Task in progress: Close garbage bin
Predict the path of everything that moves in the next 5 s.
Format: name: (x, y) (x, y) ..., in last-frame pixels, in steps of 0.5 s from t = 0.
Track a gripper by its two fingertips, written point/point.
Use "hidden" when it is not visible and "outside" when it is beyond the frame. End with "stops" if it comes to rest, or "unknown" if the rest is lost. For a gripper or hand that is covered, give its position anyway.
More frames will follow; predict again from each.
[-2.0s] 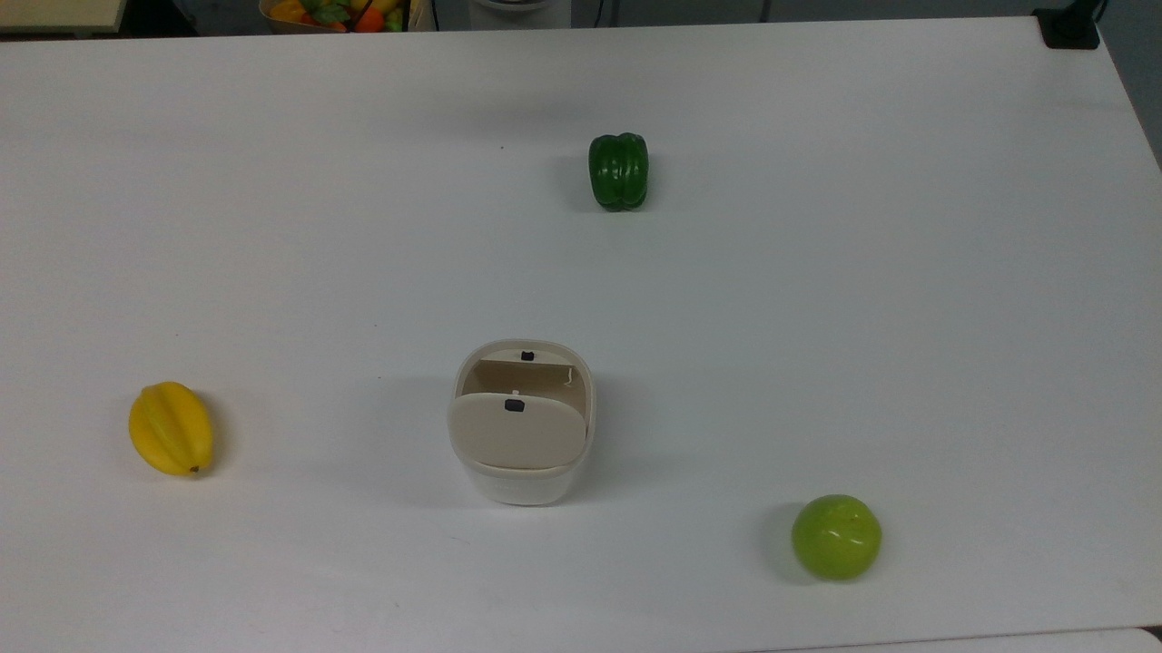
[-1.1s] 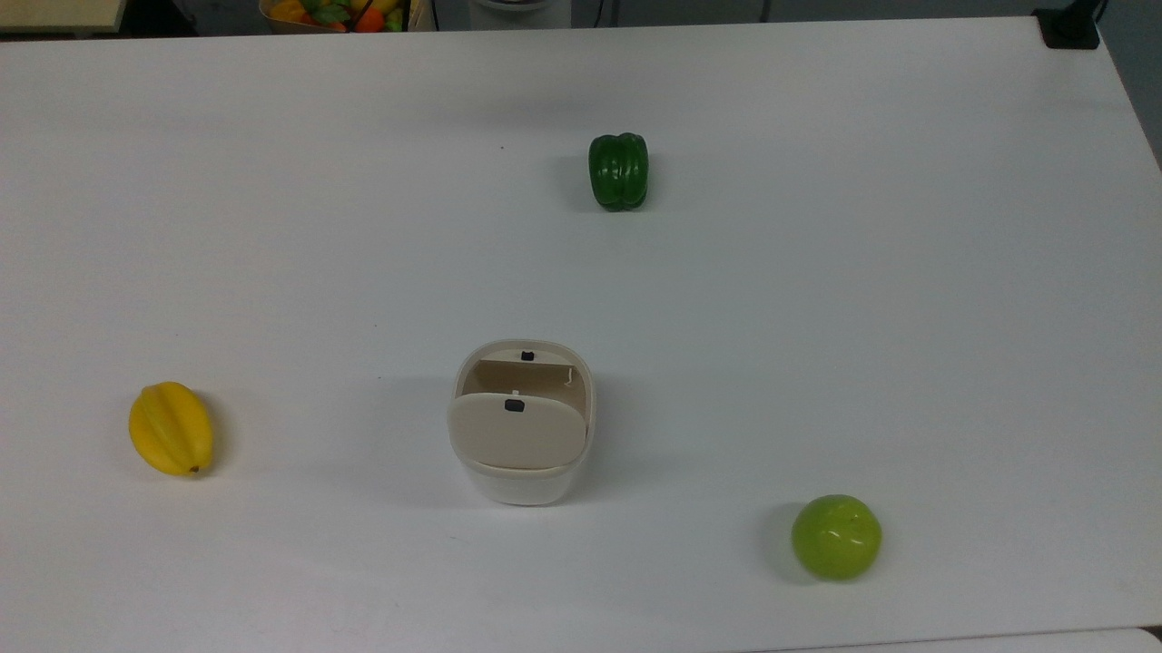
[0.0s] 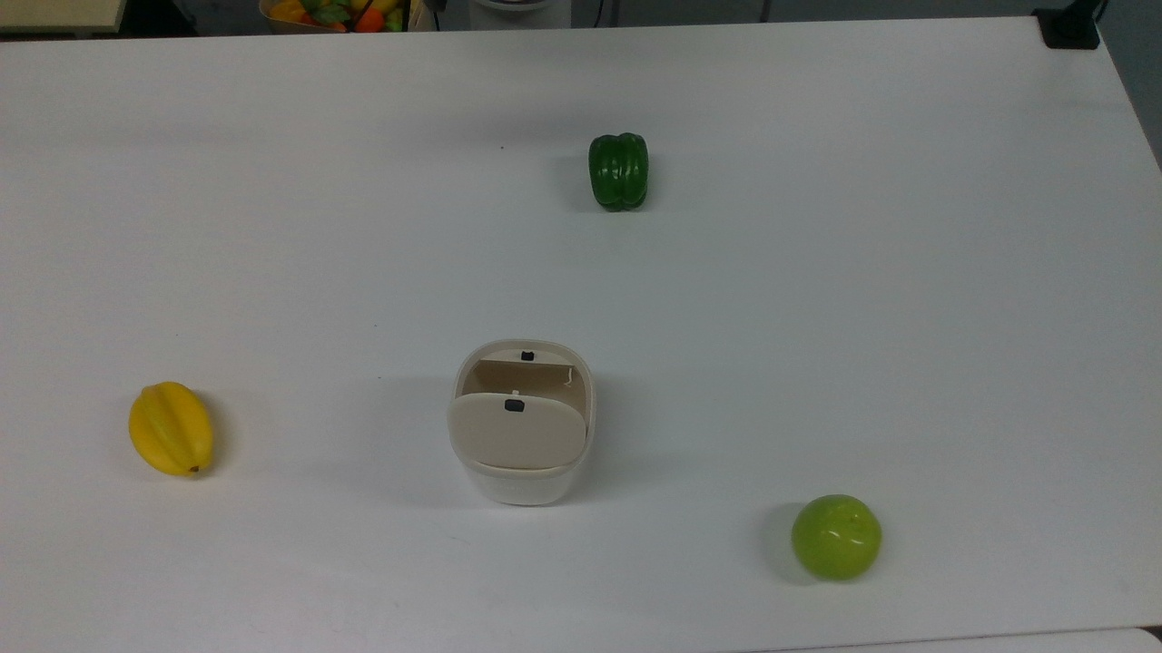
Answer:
gripper: (440, 9)/(441, 9) (418, 92)/(419, 92) (399, 168)/(400, 168) (416, 200)/(418, 200) (441, 288)/(441, 288) (470, 337)/(471, 337) (481, 367)/(482, 367) (480, 408)/(481, 408) (480, 423)/(480, 423) (480, 423)/(481, 423) (493, 420)/(494, 420)

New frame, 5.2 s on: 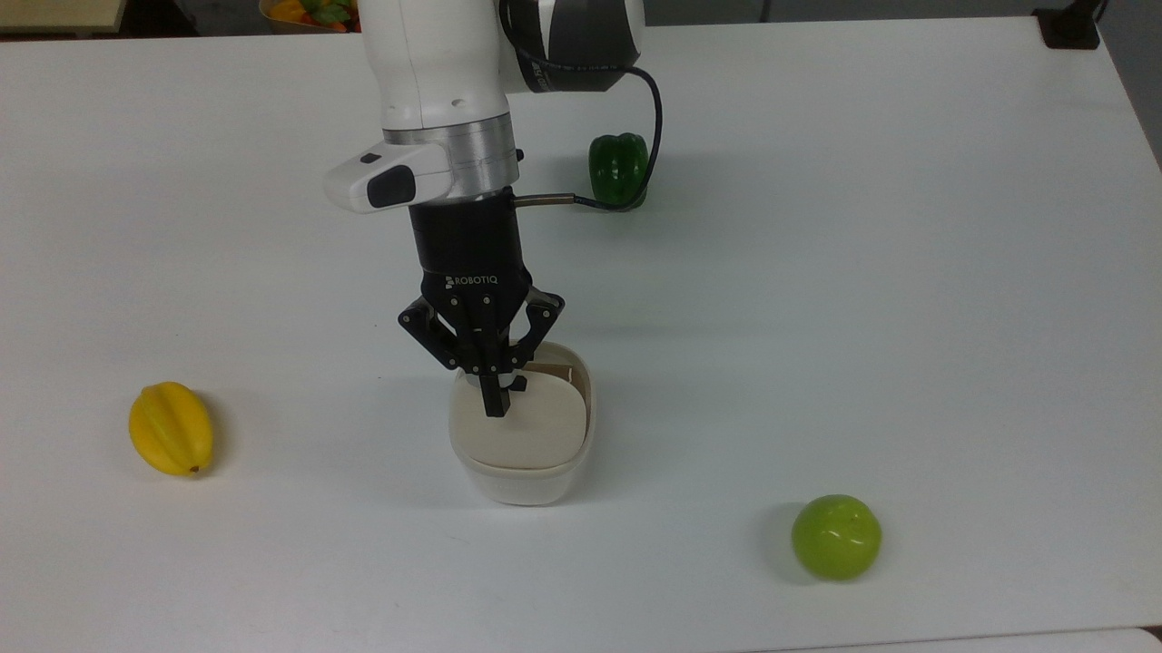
gripper: (499, 413)/(500, 413) (508, 380)/(508, 380) (518, 366)/(519, 366) (524, 361)/(525, 361) (524, 361)/(525, 361) (524, 362)/(525, 362) (509, 333)/(510, 333) (477, 207)/(478, 207) (453, 81)/(458, 80) (396, 25)/(453, 21) (368, 6)/(461, 6)

